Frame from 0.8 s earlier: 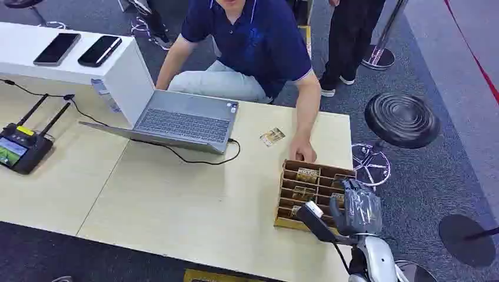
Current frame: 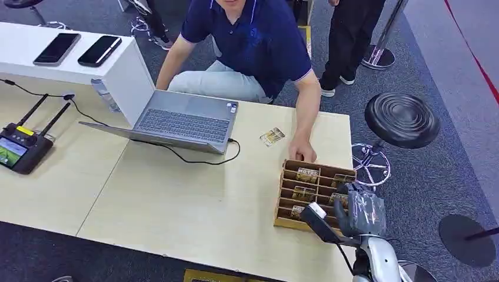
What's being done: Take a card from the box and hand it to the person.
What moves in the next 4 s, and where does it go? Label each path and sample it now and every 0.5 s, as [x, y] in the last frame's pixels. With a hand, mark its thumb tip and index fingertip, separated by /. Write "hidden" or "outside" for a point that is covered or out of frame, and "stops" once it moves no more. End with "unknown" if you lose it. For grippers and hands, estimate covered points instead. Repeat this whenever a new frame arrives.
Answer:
gold printed card: [341, 201] [341, 201] [342, 201] [341, 171] [319, 148] [290, 150] [274, 132] [274, 138] [272, 136]
five-fingered robot hand (right): [337, 200]/[343, 185] [339, 202]/[343, 192] [339, 202]/[343, 193] [348, 169]/[353, 162] [334, 146]/[342, 141] [303, 145]/[308, 141] [286, 166]/[323, 126] [335, 172]/[349, 156] [361, 186]/[394, 162]
human hand (left): [292, 160]/[307, 164] [292, 160]/[307, 164] [292, 159]/[306, 162] [303, 132]/[310, 133] [302, 122]/[292, 156] [280, 143]/[276, 164] [267, 129]/[274, 136] [265, 128]/[271, 145] [264, 131]/[265, 141]

